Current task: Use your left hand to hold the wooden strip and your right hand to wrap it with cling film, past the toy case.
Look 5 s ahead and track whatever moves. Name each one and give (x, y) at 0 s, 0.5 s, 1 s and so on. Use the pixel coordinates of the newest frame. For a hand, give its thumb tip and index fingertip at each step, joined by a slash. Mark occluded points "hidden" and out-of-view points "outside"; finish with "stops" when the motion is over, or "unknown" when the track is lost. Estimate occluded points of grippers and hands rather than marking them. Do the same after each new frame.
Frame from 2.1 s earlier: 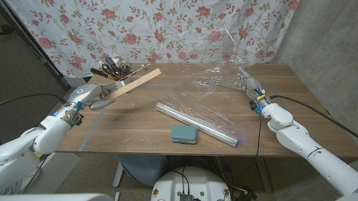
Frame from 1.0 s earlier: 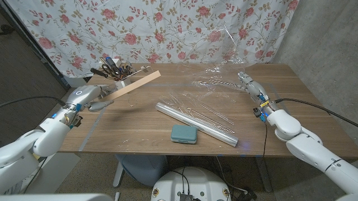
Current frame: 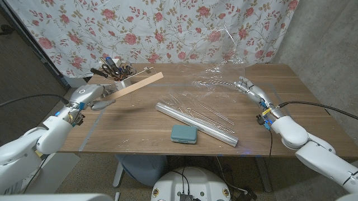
wooden strip hanger with metal clips: (133, 87) (135, 87) (136, 88) (137, 88) (139, 89) (140, 89) (140, 89) (140, 89) (140, 90) stops
right robot hand: (234, 84)/(238, 80) (232, 87)/(237, 83) (230, 92)/(235, 86) (227, 98)/(234, 90) (224, 104)/(232, 93) (222, 109)/(230, 97) (220, 113)/(228, 100) (218, 118)/(226, 103) (216, 122)/(224, 107) (214, 126)/(222, 111) (212, 129)/(221, 115)

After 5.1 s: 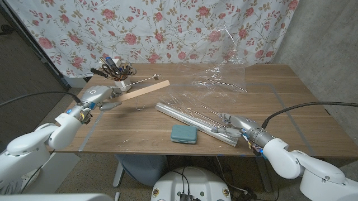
roll of clear cling film: (197, 124) (197, 124) (197, 124) (197, 124) (195, 123) (196, 121) (198, 118) (200, 117) (201, 117) (204, 117) (206, 119)
right robot hand: (212, 130)/(220, 116) (211, 133)/(220, 118) (210, 136)/(220, 120) (212, 137)/(220, 123) (216, 137)/(218, 123) (216, 137)/(217, 123) (215, 137)/(216, 122) (215, 137)/(216, 121) (215, 137)/(217, 122) (217, 137)/(220, 123) (220, 138)/(224, 123)

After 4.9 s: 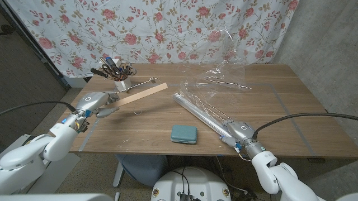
wooden strip hanger with metal clips: (136, 95) (137, 95) (138, 95) (138, 95) (139, 95) (140, 94) (142, 93) (144, 91) (150, 89) (156, 86) (161, 89)
roll of clear cling film: (206, 118) (203, 121) (203, 118) (202, 115) (203, 111) (205, 105) (207, 99) (209, 93) (206, 85) (204, 77) (203, 74)
left robot hand: (119, 108)/(119, 97) (119, 108)/(119, 97) (121, 107)/(120, 96) (121, 108)/(121, 97) (121, 108)/(121, 97) (122, 106)/(122, 95) (123, 103)/(123, 93) (125, 101)/(125, 90) (130, 97)/(130, 87) (135, 94)/(135, 84) (140, 95)/(141, 86)
right robot hand: (220, 138)/(224, 123) (221, 139)/(223, 121) (221, 135)/(223, 118) (223, 132)/(224, 116) (224, 129)/(226, 113) (227, 123)/(229, 107) (230, 118)/(232, 102) (232, 112)/(234, 96) (231, 106)/(233, 88) (230, 99)/(232, 81) (229, 95)/(231, 77)

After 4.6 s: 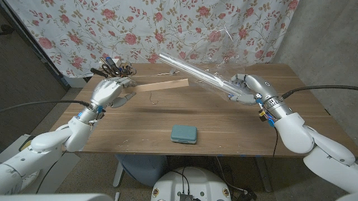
wooden strip hanger with metal clips: (157, 86) (162, 90) (167, 94) (168, 95) (171, 96) (175, 99) (178, 102) (178, 100) (180, 98) (180, 95) (179, 92)
roll of clear cling film: (203, 76) (202, 73) (201, 71) (197, 70) (191, 68) (187, 66) (186, 64) (183, 66) (178, 74) (175, 80) (176, 86)
left robot hand: (136, 93)/(136, 84) (142, 96)/(142, 87) (146, 98)/(148, 89) (147, 99)/(149, 90) (151, 99)/(153, 90) (154, 100)/(157, 92) (158, 103)/(161, 94) (159, 102)/(162, 93) (162, 101)/(165, 93) (163, 99)/(166, 91) (161, 96)/(164, 87)
right robot hand: (229, 98)/(232, 79) (228, 95)/(231, 77) (227, 92)/(230, 75) (225, 92)/(227, 73) (221, 90)/(222, 72) (219, 88)/(220, 69) (219, 85)/(219, 66) (217, 88)/(217, 68) (212, 93)/(212, 73) (210, 99)/(210, 78) (211, 103)/(210, 83)

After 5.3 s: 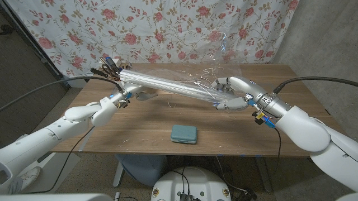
wooden strip hanger with metal clips: (177, 90) (176, 86) (175, 83) (174, 80) (172, 75) (169, 71) (167, 68) (165, 69) (165, 70) (164, 71) (165, 74)
roll of clear cling film: (178, 88) (179, 96) (181, 103) (184, 107) (185, 111) (185, 114) (185, 116) (186, 116) (188, 114) (190, 112) (192, 112)
left robot hand: (158, 94)/(161, 85) (157, 91)/(160, 82) (157, 88)/(159, 79) (157, 86)/(158, 76) (154, 83)/(155, 73) (151, 80)/(151, 70) (149, 78)/(148, 68) (147, 79)/(145, 69) (147, 81)/(145, 71) (147, 83)/(145, 73) (148, 85)/(147, 75)
right robot hand: (213, 106)/(211, 85) (212, 111)/(210, 91) (213, 115)/(210, 96) (215, 118)/(211, 100) (214, 122)/(211, 104) (213, 125)/(211, 107) (213, 127)/(210, 110) (211, 128)/(209, 110) (212, 125)/(210, 108) (213, 123)/(210, 106) (215, 122)/(213, 105)

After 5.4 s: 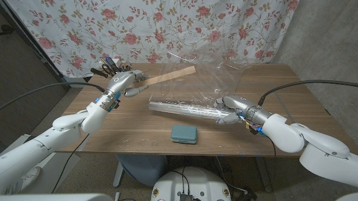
wooden strip hanger with metal clips: (165, 77) (168, 79) (172, 81) (175, 81) (174, 78) (174, 75) (173, 76) (173, 77) (172, 79) (172, 83) (173, 84)
roll of clear cling film: (194, 111) (195, 113) (197, 115) (197, 117) (197, 115) (199, 113) (204, 109) (209, 104) (210, 97) (210, 93) (209, 90)
left robot hand: (148, 87)/(148, 77) (150, 86)/(151, 76) (152, 85)/(154, 75) (154, 84)/(156, 74) (153, 82)/(155, 72) (153, 81)/(154, 71) (152, 81)/(153, 71) (152, 83)/(152, 73) (152, 86)/(152, 76) (153, 88)/(153, 79) (153, 90)/(154, 80)
right robot hand: (217, 122)/(215, 104) (218, 124)/(216, 106) (220, 126)/(217, 108) (221, 127)/(217, 109) (220, 125)/(216, 107) (221, 123)/(217, 106) (224, 121)/(222, 103) (229, 117)/(228, 100) (229, 111)/(229, 93) (228, 106)/(227, 88) (228, 103)/(226, 85)

